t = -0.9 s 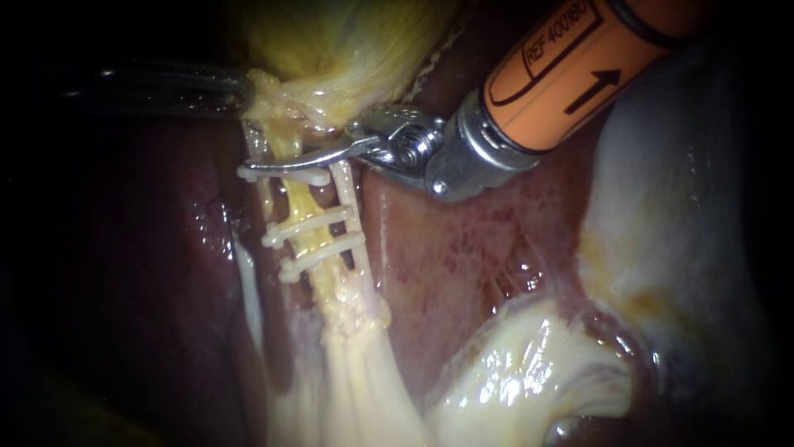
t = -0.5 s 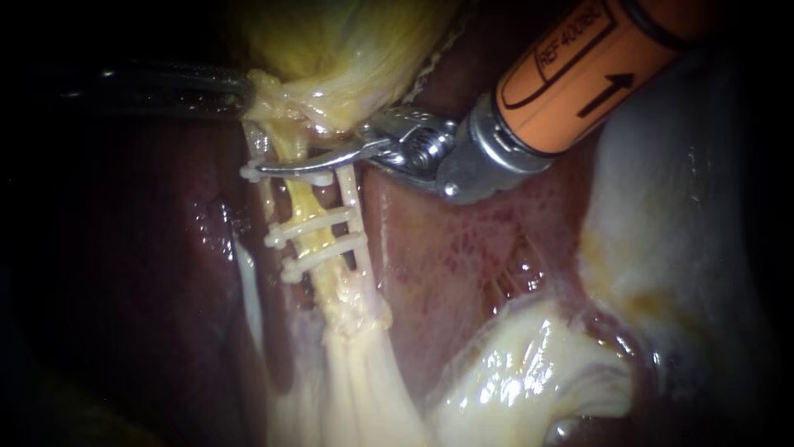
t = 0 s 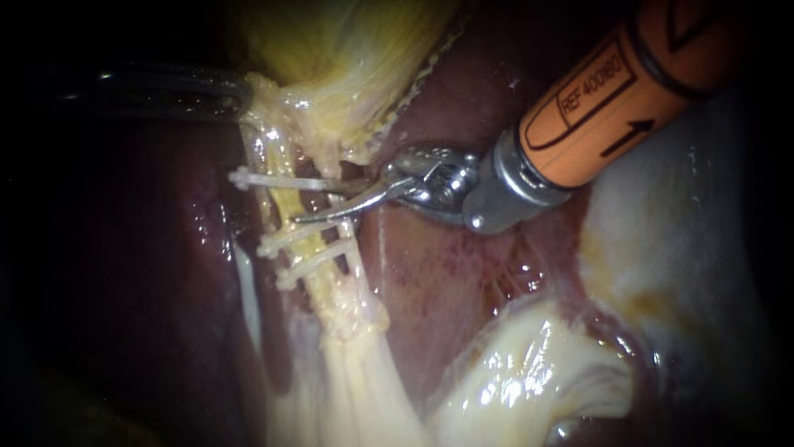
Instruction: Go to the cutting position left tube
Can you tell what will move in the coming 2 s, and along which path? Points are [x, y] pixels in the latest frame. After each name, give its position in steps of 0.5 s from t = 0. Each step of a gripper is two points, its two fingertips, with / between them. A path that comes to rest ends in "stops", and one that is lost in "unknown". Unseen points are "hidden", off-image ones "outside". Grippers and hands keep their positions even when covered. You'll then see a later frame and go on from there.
yellowish tissue tube: [295, 220] [286, 221] [279, 221] stops
white surgical clip: [278, 181] [270, 185] [264, 186] [261, 187] [256, 190]
white surgical clip: [299, 233] [292, 238] [285, 240] [282, 240] [275, 245]
white surgical clip: [316, 262] [307, 267] [299, 270] [295, 271] [290, 274]
right gripper: [295, 221]/[290, 184] [253, 246]/[250, 202] [216, 252]/[213, 204] [200, 248]/[197, 195] [189, 250]/[184, 190]

